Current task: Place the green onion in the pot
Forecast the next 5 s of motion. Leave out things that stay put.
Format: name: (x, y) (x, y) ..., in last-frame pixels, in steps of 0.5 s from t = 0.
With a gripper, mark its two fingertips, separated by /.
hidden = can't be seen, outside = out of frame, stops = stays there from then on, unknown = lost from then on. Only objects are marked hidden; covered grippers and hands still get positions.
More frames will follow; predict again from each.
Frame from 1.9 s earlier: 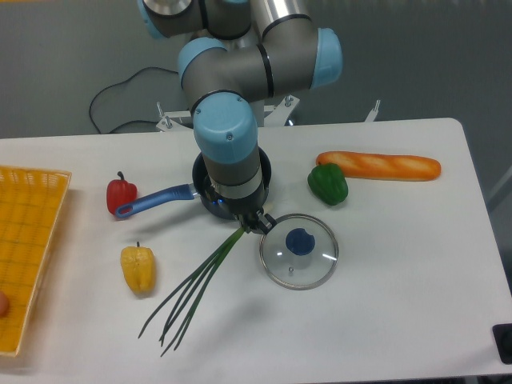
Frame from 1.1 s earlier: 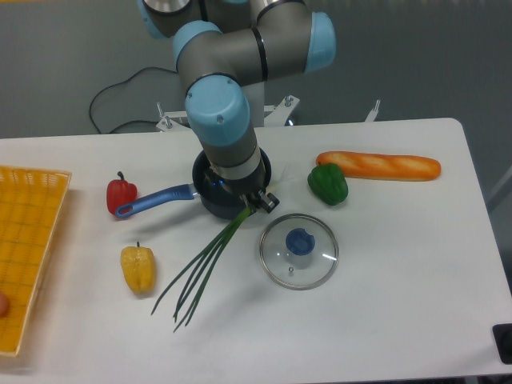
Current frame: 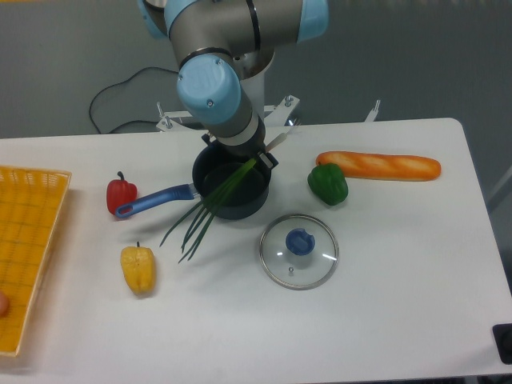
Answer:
green onion: (224, 190) (238, 166) (254, 145) (260, 130) (260, 127) (259, 130) (257, 136) (256, 139) (257, 141) stops
gripper: (262, 160)/(259, 156) (278, 137)/(275, 133) (299, 117)/(297, 113) (303, 98)/(301, 94) (304, 95)/(302, 90) (301, 100)/(298, 96) (297, 110)/(295, 105) (293, 114)/(291, 109) (295, 119)/(293, 113) (302, 121)/(300, 115) (303, 122)/(300, 116)

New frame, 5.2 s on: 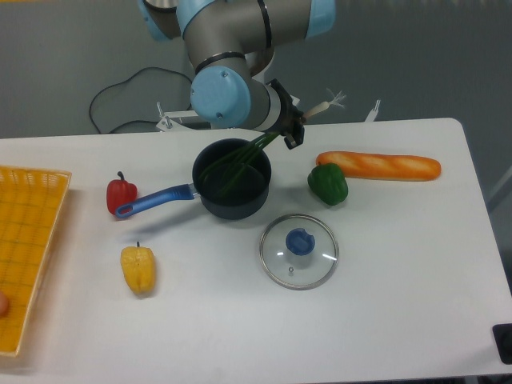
green onion: (261, 144) (261, 146) (258, 149) (256, 150) (255, 153) (253, 154) (251, 156) (250, 158) (248, 161) (250, 161) (262, 171)
gripper: (302, 123)/(300, 116) (301, 125)/(298, 119) (298, 129)/(295, 122) (294, 134)/(291, 127) (289, 137)/(286, 130) (288, 137)/(285, 129) (285, 142)/(281, 134) (283, 145)/(279, 137) (278, 149)/(273, 140) (281, 147)/(277, 138) (284, 155)/(272, 130)

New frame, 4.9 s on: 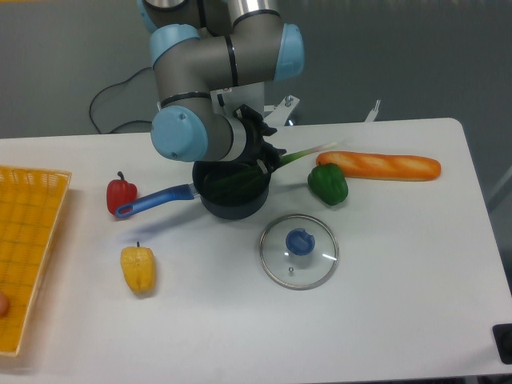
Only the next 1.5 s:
gripper: (283, 154)/(273, 131) (283, 158)/(271, 132) (279, 192)/(258, 155) (288, 212)/(261, 178)

